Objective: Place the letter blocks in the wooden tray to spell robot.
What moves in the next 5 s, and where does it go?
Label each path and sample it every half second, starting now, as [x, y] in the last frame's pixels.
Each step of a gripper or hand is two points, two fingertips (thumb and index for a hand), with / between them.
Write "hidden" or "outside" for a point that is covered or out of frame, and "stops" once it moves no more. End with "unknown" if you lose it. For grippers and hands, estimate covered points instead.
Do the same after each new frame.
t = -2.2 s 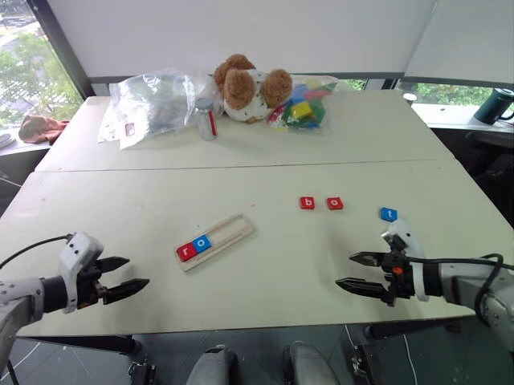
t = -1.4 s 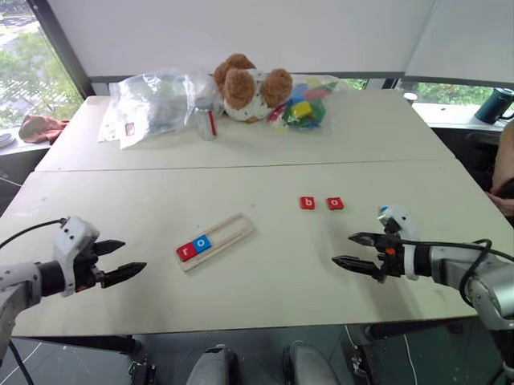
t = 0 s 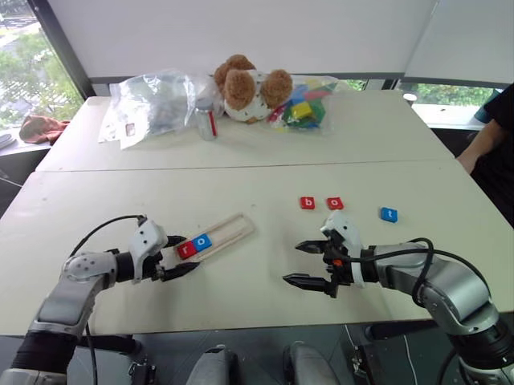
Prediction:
wooden tray: [215, 241] [231, 241] [251, 240] [266, 240] stops
red letter r block: [186, 250] [202, 247] [221, 242] [237, 238] stops
blue letter o block: [202, 242] [217, 241] [237, 238] [252, 237] stops
red letter b block: [307, 203] [307, 203] [307, 203] [307, 203] [305, 202] [303, 201] [312, 206] [345, 229] [353, 239] stops
left gripper: [187, 238]/[200, 262] [200, 234]/[209, 260] [217, 228]/[221, 258] [217, 213]/[218, 245] [210, 207]/[215, 239] [203, 201]/[212, 234] [207, 203]/[217, 238] [238, 221]/[240, 259] [233, 216]/[234, 253] [220, 216]/[221, 253] [213, 216]/[216, 252]
right gripper: [295, 247]/[282, 278] [309, 230]/[292, 254] [327, 209]/[303, 226] [329, 189]/[300, 200] [322, 192]/[298, 200] [315, 194]/[296, 201] [319, 203]/[304, 207] [354, 227]/[335, 228] [360, 230]/[339, 239] [358, 223]/[347, 250] [359, 226]/[357, 250]
human hand: [456, 160]/[461, 173] [463, 167]/[469, 182] [469, 175]/[475, 188] [473, 181]/[479, 193] outside outside outside outside outside outside outside

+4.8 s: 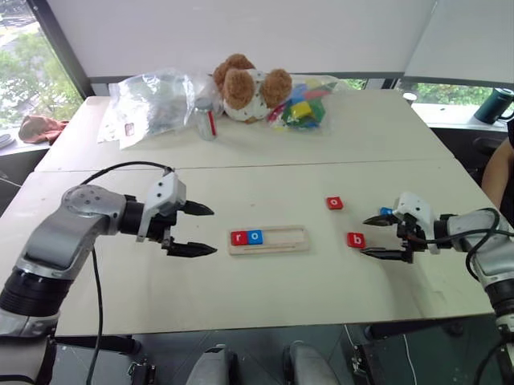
wooden tray: [266, 240] [266, 240] [266, 240] [266, 240] [266, 240] [266, 240] [267, 232] [266, 231] stops
red letter b block: [355, 240] [351, 240] [319, 232] [280, 232] [270, 233] [268, 237] [267, 229] [266, 228] stops
left gripper: [214, 213]/[218, 250] [210, 219]/[214, 254] [205, 221]/[209, 255] [204, 225]/[210, 260] [206, 224]/[212, 258] [207, 223]/[214, 257] [209, 221]/[217, 255] [212, 219]/[219, 253] [214, 217]/[221, 252] [219, 214]/[225, 248] [224, 210]/[230, 244]
right gripper: [362, 222]/[360, 251] [355, 233]/[352, 249] [323, 224]/[322, 240] [283, 223]/[285, 240] [272, 224]/[274, 241] [270, 227]/[273, 245] [268, 219]/[272, 250] [266, 209]/[270, 240] [279, 201]/[278, 227] [312, 200]/[299, 214] [345, 199]/[321, 201]

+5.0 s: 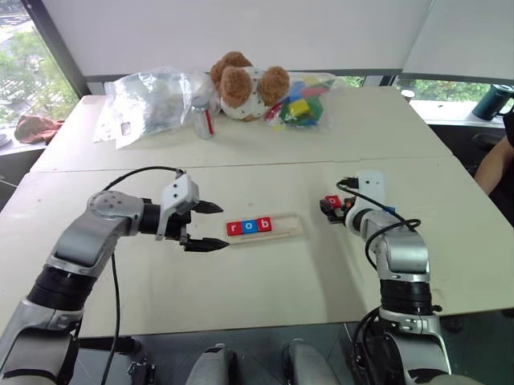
red letter o block: [333, 203] [330, 202] [343, 238] [335, 241] [332, 240] [319, 230] [305, 221] [289, 220] [283, 222] stops
left gripper: [224, 210]/[230, 244] [222, 215]/[229, 248] [232, 216]/[236, 250] [230, 216]/[233, 250] [225, 218]/[228, 251] [221, 219]/[226, 252] [217, 220]/[223, 252] [214, 222]/[220, 254] [214, 225]/[221, 258] [217, 224]/[224, 257] [222, 220]/[229, 253]
right gripper: [345, 199]/[321, 201] [338, 199]/[322, 201] [352, 237]/[334, 236] [361, 219]/[338, 230] [349, 226]/[344, 259] [330, 219]/[328, 245] [312, 212]/[311, 232] [292, 212]/[293, 228] [285, 214]/[286, 230] [299, 196]/[296, 219] [349, 160]/[328, 182]

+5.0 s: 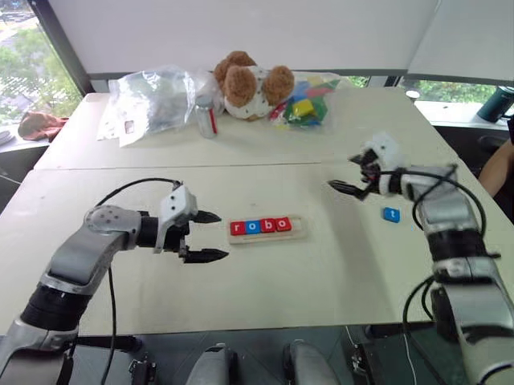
blue letter t block: [388, 214] [387, 213] [385, 212] [347, 225] [335, 229] [333, 229] [335, 229] [311, 224] [297, 221] [293, 222] [292, 222]
left gripper: [222, 220]/[229, 253] [227, 217]/[233, 251] [231, 218]/[237, 252] [226, 217]/[232, 251] [222, 219]/[228, 253] [212, 227]/[218, 259] [206, 228]/[214, 260] [209, 225]/[217, 257] stops
right gripper: [349, 160]/[328, 182] [377, 183]/[353, 193] [388, 205]/[369, 209] [356, 223]/[338, 223] [350, 217]/[325, 219] [345, 214]/[337, 245] [335, 221]/[333, 237] [312, 216]/[311, 232] [298, 212]/[299, 230] [291, 211]/[294, 232] [287, 206]/[291, 237]

